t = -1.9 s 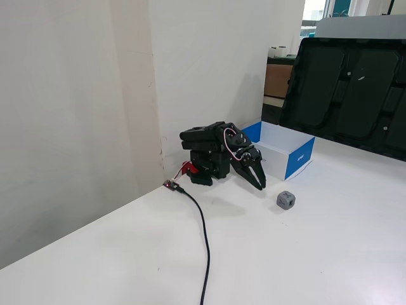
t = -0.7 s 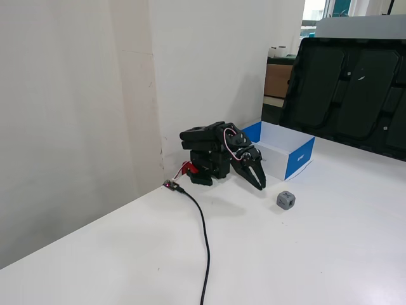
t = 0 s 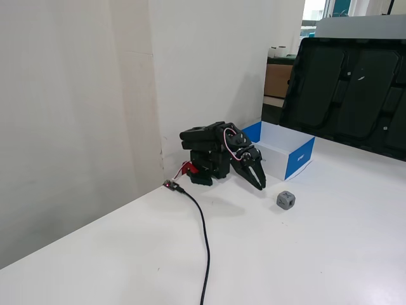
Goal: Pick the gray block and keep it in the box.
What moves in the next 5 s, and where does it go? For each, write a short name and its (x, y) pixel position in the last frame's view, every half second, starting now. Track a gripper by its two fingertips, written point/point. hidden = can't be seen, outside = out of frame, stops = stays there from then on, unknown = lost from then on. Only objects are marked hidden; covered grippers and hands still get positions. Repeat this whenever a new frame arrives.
black robot gripper: (261, 190)/(265, 187) (261, 190)/(265, 187) (264, 182)/(267, 180) (267, 172)/(271, 169) (269, 172)/(273, 170) (273, 176)/(278, 175) (275, 181)/(291, 183) (277, 189)/(293, 192) (279, 196)/(295, 200) (280, 199)/(293, 203) (282, 195)/(292, 200)

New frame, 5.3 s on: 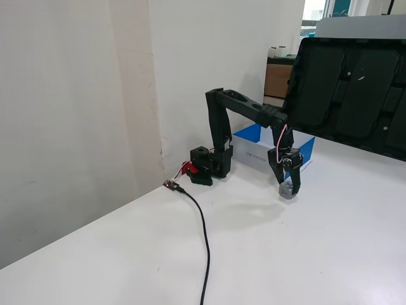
gray block: (288, 190) (287, 159) (287, 129) (278, 139) (270, 149) hidden (268, 151) stops
black robot gripper: (284, 189)/(294, 194) (284, 162)/(294, 162) (285, 135)/(293, 129) (284, 140)/(291, 136) (283, 146)/(288, 142) (278, 162)/(283, 160) (268, 178)/(271, 175) (260, 186)/(263, 184) (255, 192)/(258, 190) (252, 195)/(255, 193) (252, 195)/(255, 193)

